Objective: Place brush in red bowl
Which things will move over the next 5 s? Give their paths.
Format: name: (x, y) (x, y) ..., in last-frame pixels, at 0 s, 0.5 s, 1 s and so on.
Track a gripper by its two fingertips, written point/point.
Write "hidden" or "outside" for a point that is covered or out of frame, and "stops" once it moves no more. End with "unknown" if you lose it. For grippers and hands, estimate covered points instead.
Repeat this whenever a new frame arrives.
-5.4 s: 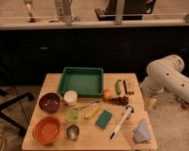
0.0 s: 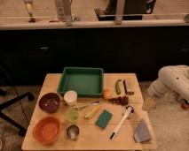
robot's right gripper: (144, 108)/(148, 91) (144, 110)/(149, 93) (144, 112)/(149, 96) (144, 115)/(148, 98) (143, 118)/(148, 101) (141, 120)/(145, 103) (140, 122)/(143, 105) (138, 119)/(144, 104) (133, 119)/(143, 106) (126, 121)/(139, 109) (118, 119)/(135, 112)

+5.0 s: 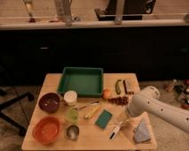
robot's right gripper: (118, 119)/(135, 112) (117, 120)/(134, 115) (115, 122)/(133, 117) (115, 124)/(131, 117) (117, 124)/(130, 118) (118, 123)/(130, 118) (116, 124)/(132, 117) (116, 125)/(133, 118) (117, 126)/(132, 119) (117, 126)/(133, 119) (117, 125)/(133, 117)

